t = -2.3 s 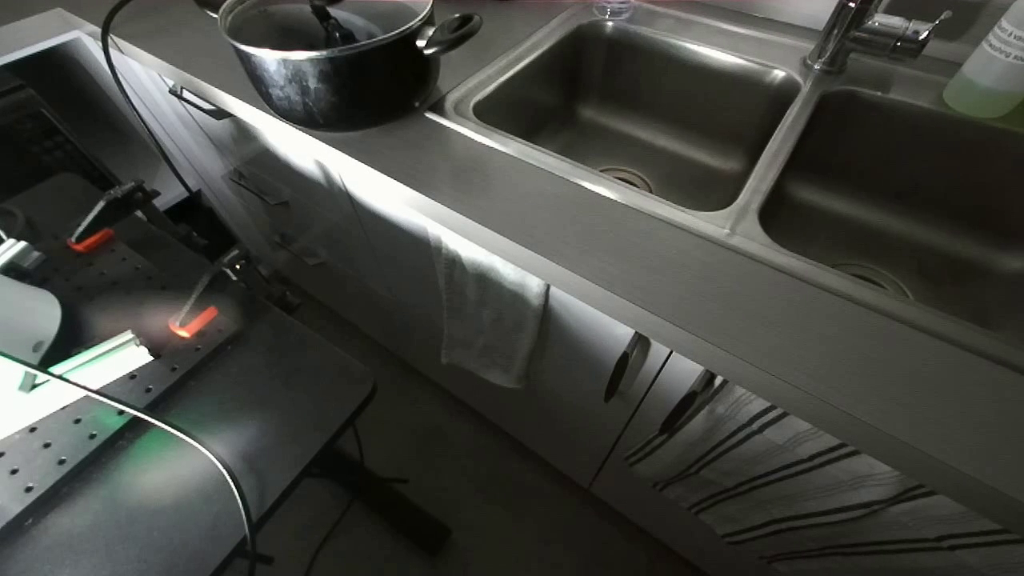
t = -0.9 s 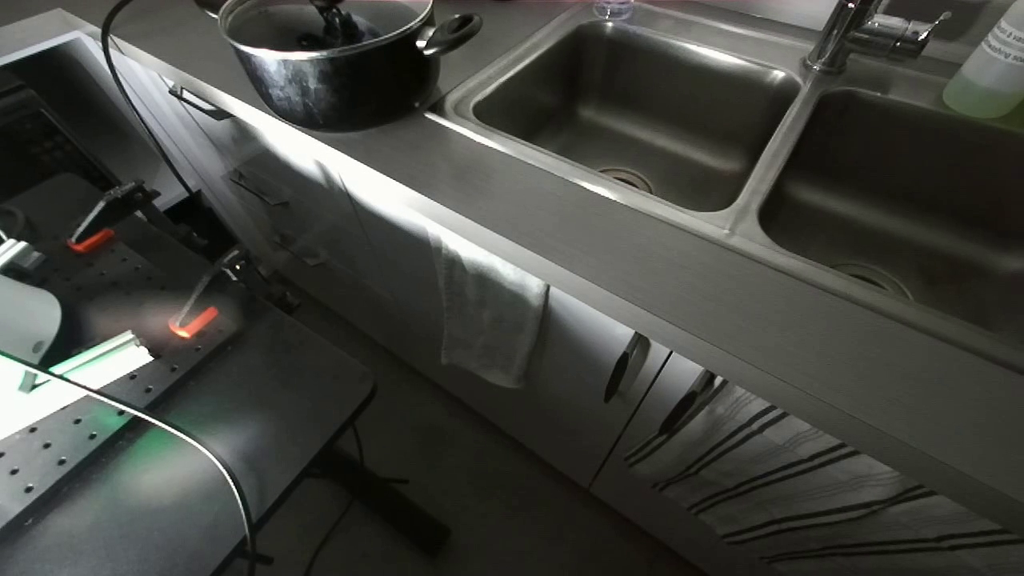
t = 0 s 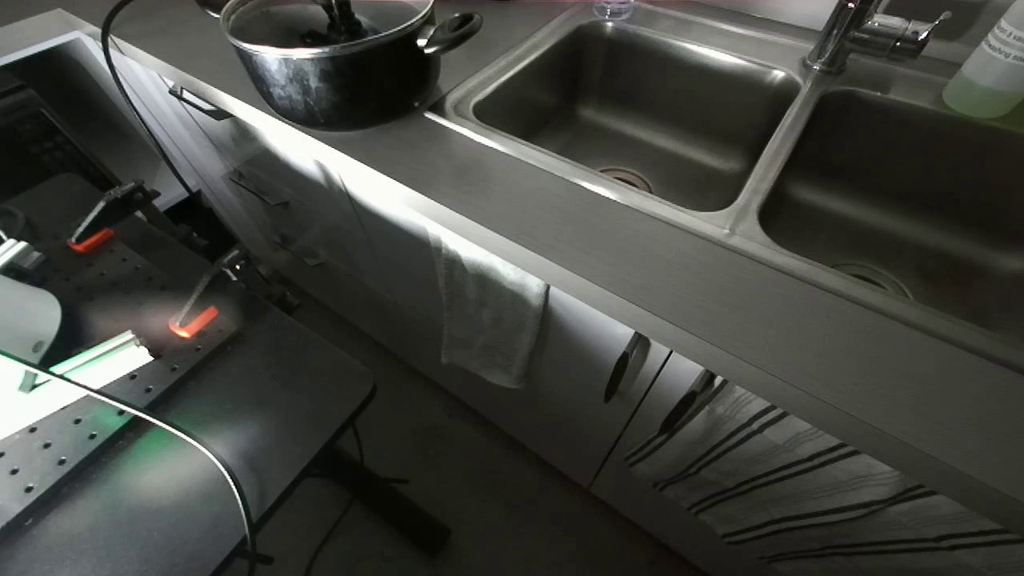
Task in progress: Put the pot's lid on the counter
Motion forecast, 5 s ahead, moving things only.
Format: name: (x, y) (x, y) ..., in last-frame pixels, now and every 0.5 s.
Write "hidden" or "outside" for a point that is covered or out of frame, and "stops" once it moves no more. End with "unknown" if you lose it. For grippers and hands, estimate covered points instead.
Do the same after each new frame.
glass pot lid: (326, 11) (321, 4) (296, 0) hidden hidden hidden hidden hidden hidden (230, 0) (235, 5)

